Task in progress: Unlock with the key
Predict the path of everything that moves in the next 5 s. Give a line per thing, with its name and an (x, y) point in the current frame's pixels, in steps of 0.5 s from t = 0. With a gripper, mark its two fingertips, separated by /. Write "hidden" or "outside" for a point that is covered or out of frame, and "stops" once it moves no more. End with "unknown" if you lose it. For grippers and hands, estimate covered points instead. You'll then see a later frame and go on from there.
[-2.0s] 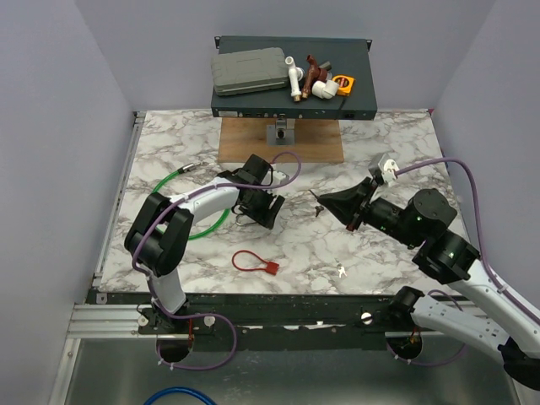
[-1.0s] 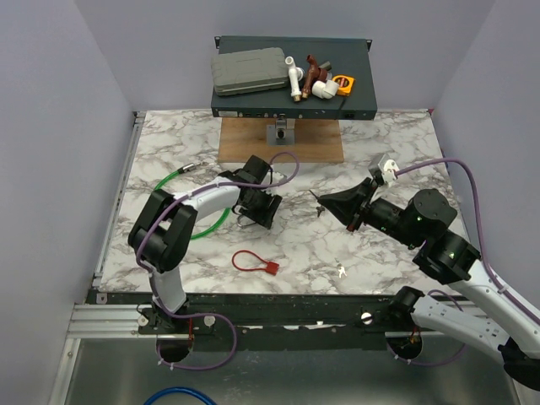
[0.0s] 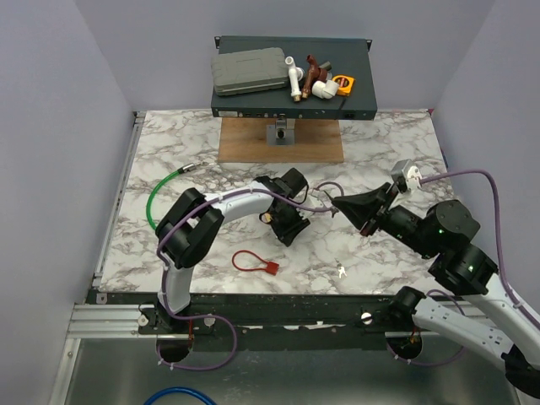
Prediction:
brass padlock: (277, 225) (279, 228) (281, 231) stops
keys with black heads: (332, 202) (335, 202) (338, 202) (341, 202) (342, 200) stops
robot's left gripper: (286, 238)/(289, 245) (292, 247)/(294, 256) (267, 223)/(275, 234) (269, 235)/(278, 242) (278, 210)/(289, 217) (268, 205)/(286, 219) (252, 228)/(270, 242) (267, 225)/(286, 236) (277, 220)/(297, 231) (296, 214)/(314, 228) (279, 203)/(297, 222)
robot's right gripper: (333, 198)/(333, 197) (344, 199)/(344, 199) (344, 199)/(344, 199) (343, 197)/(344, 197) (340, 195)/(341, 194) (345, 192)/(345, 192) stops

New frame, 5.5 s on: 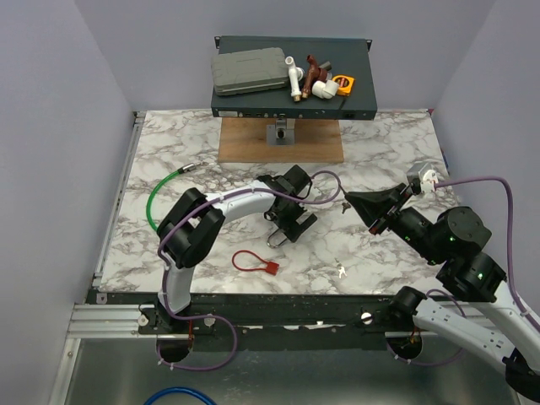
brass padlock: (283, 234) (282, 233) (280, 232) (258, 225) (243, 220) (251, 222) (255, 226) (250, 236) (248, 242) (250, 243) (252, 246)
keys with black heads: (345, 198) (348, 197) (348, 197) (321, 198) (299, 201) (301, 212) (303, 219) (305, 219) (301, 223) (290, 232) (284, 239)
robot's left gripper: (278, 221)/(295, 241) (283, 221)/(293, 235) (284, 225)/(290, 239) (249, 195)/(250, 216) (254, 205)/(249, 225) (263, 211)/(257, 228) (267, 213)/(262, 235) (258, 228)/(253, 249) (257, 236)/(252, 252) (261, 234)/(257, 249) (261, 241)/(256, 256)
robot's right gripper: (347, 192)/(347, 192) (350, 192)/(350, 192) (352, 190)/(352, 190) (343, 183)/(343, 183) (297, 203)/(297, 203) (301, 214)/(301, 214) (307, 213)/(307, 213) (311, 216)/(311, 215) (297, 225)/(297, 224) (290, 230)/(290, 230) (285, 238)/(285, 238)

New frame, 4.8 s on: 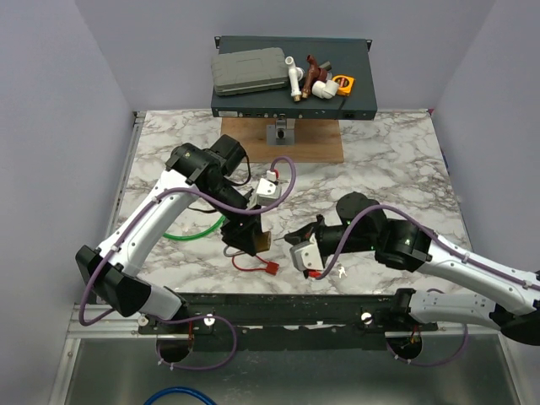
brass padlock: (251, 244) (252, 247) (252, 249) (252, 249) (252, 250) (252, 250) (251, 249) (252, 242) (256, 232) stops
robot's left gripper: (261, 238)/(257, 253) (261, 242)/(256, 258) (262, 243)/(256, 259) (263, 244)/(257, 259) (263, 244)/(258, 260) (262, 245)/(258, 260) (262, 242)/(259, 258) (261, 241)/(259, 256) (263, 227)/(263, 241) (256, 214)/(257, 224) (261, 215)/(256, 228)

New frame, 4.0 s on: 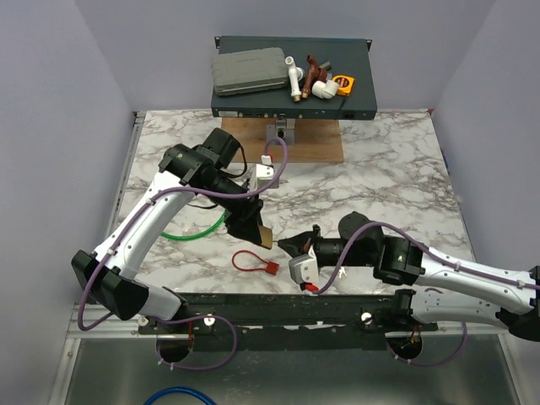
keys with black heads: (278, 243) (282, 242) (286, 242) (290, 241) (287, 243) (283, 245) stops
robot's left gripper: (263, 228)/(263, 242) (256, 215)/(258, 225) (261, 215)/(257, 227) (263, 228)/(256, 242) stops
robot's right gripper: (277, 243)/(277, 243) (284, 228)/(284, 228) (288, 235)/(288, 234) (292, 243)/(292, 242) (287, 245)/(287, 245) stops

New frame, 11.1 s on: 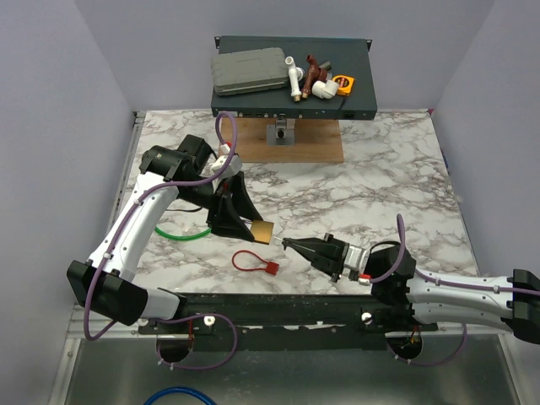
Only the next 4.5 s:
brass padlock: (253, 229) (253, 229) (253, 229) (259, 213) (274, 216) (301, 232) (310, 232) (310, 231) (310, 230) hidden
keys with black heads: (283, 241) (282, 241) (285, 240) (311, 231) (318, 225) (334, 217) (332, 214) (334, 210) stops
robot's left gripper: (262, 222)/(256, 237) (262, 222)/(256, 237) (262, 222)/(256, 236) (266, 203)/(266, 214) (280, 212)/(279, 225) (306, 226)/(306, 239) (315, 224)/(315, 237) (318, 217)/(320, 238) (321, 220)/(321, 235) (317, 225)/(316, 240)
robot's right gripper: (283, 239)/(283, 239) (283, 239)/(283, 239) (285, 239)/(285, 238) (315, 227)/(316, 226) (316, 223)/(316, 223) (337, 212)/(337, 211) (332, 210)/(333, 210) (337, 206)/(337, 206) stops

